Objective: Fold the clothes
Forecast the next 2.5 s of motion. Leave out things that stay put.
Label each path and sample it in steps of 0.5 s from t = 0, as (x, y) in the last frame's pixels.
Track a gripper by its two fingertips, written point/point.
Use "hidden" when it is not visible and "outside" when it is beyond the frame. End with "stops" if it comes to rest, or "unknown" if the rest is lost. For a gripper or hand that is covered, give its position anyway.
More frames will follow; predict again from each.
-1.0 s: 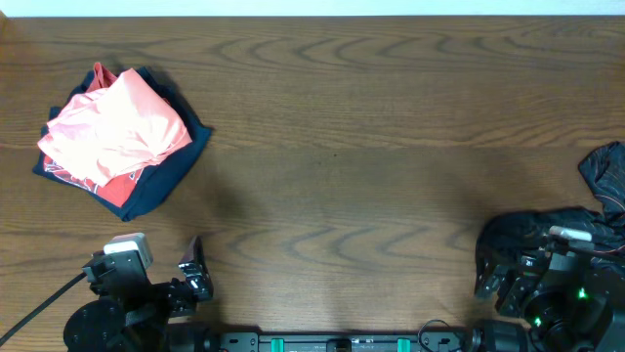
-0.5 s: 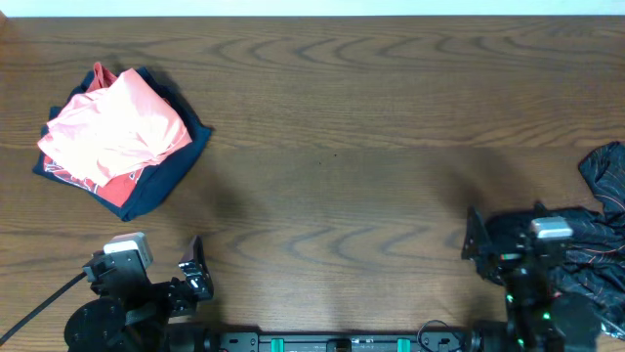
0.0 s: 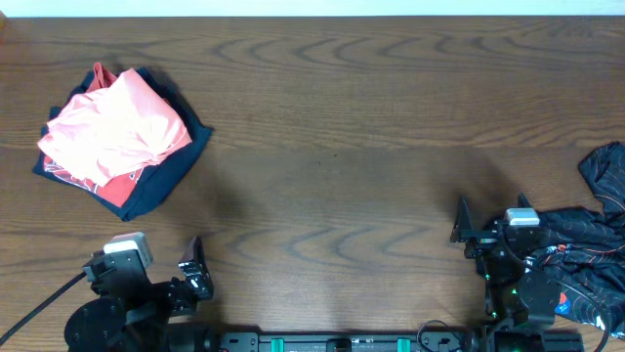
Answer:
robot's left gripper: (140, 248)/(199, 239) (140, 248)/(199, 239) (142, 251)/(200, 242) (155, 225)/(207, 217) (163, 202)/(212, 196) (162, 203)/(211, 196)

